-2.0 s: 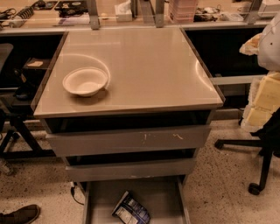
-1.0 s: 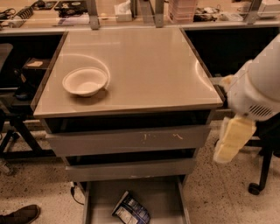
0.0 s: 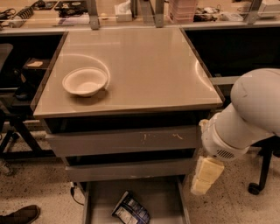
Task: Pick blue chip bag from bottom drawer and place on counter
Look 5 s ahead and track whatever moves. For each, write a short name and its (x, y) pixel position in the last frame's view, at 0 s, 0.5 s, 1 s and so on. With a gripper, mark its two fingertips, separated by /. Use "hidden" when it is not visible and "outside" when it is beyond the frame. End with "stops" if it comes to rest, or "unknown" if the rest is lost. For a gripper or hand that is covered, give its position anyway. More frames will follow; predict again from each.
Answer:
robot gripper with yellow fingers: (195, 192)/(199, 124) (181, 213)/(187, 150) (174, 221)/(182, 164) (168, 222)/(178, 176) (161, 222)/(174, 188) (159, 222)/(172, 186) (155, 222)/(168, 192) (142, 222)/(154, 205) (136, 222)/(148, 208) (132, 222)/(144, 210) (127, 222)/(139, 210)

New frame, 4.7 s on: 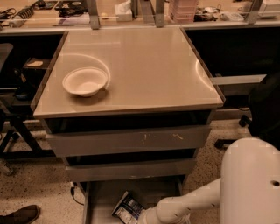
blue chip bag: (132, 212) (132, 212) (132, 212) (132, 212) (132, 212) (132, 212) (132, 212) (132, 212) (128, 221) stops
robot gripper with yellow fingers: (129, 222)/(141, 211) (125, 222)/(137, 209) (124, 222)/(136, 207) (124, 222)/(137, 205) (124, 222)/(137, 203) (125, 222)/(138, 205) (126, 222)/(138, 207) (126, 222)/(138, 210) (126, 222)/(133, 217) (127, 222)/(130, 220) (127, 222)/(129, 221)

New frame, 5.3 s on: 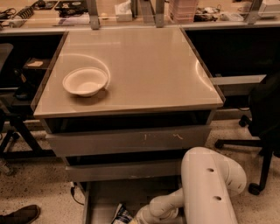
blue chip bag: (128, 222) (134, 222) (139, 222) (144, 221) (149, 217) (156, 209) (164, 200) (168, 197) (177, 186) (185, 179) (192, 172)
robot gripper with yellow fingers: (128, 222)/(129, 222) (132, 222)/(134, 221) (139, 222)/(141, 221) (144, 222)/(146, 219) (149, 218)/(151, 214) (156, 211)/(158, 207) (164, 201)/(166, 196) (168, 197)/(170, 193) (177, 187)/(180, 182) (185, 181)/(188, 175) (193, 174)/(196, 168)

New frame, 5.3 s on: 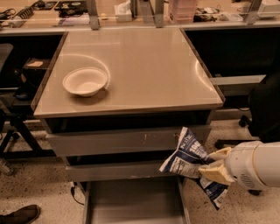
blue chip bag: (197, 167) (199, 143) (199, 121) (196, 102) (185, 90) (175, 82) (168, 81) (163, 76) (158, 74) (152, 78) (147, 80)
robot gripper with yellow fingers: (199, 169)/(202, 163) (203, 146)/(206, 139) (203, 125)/(207, 118) (199, 106)/(203, 100) (186, 92)/(189, 86) (175, 81)/(178, 77) (167, 80)/(171, 76) (162, 76)/(166, 72) (156, 74)/(160, 70) (150, 78)/(154, 74) (146, 80)/(150, 77)

